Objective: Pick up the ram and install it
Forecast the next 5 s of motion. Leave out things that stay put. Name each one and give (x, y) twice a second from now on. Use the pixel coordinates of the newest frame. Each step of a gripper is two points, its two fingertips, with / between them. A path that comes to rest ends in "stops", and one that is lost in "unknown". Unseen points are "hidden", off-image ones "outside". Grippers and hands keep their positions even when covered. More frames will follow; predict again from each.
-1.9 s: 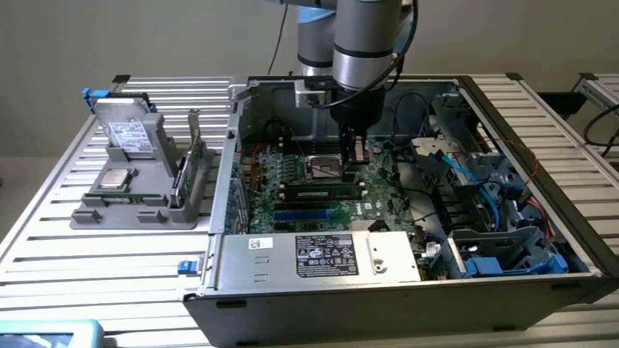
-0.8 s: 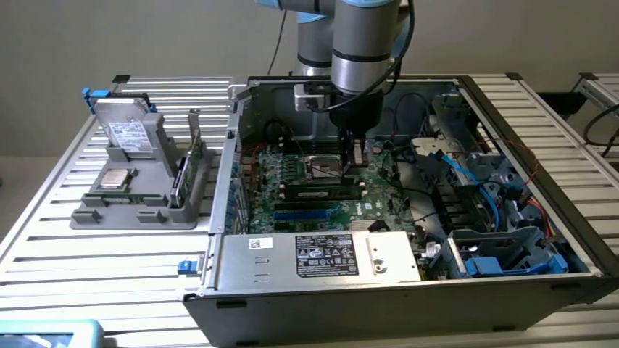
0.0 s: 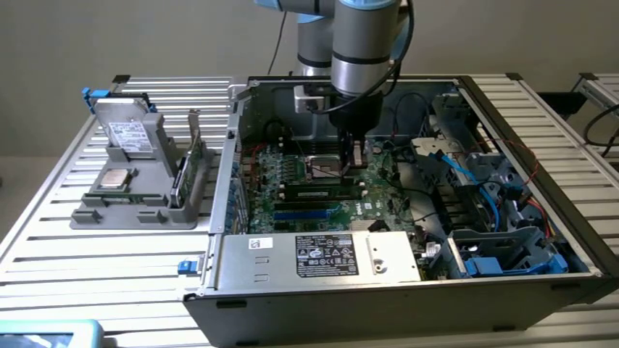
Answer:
gripper: (346, 184)/(346, 185) (346, 185)/(346, 185) (346, 186)/(346, 186) (346, 187)/(346, 187) (345, 187)/(345, 187) (339, 185)/(339, 186) (331, 185)/(331, 185) (321, 185)/(321, 185) stops

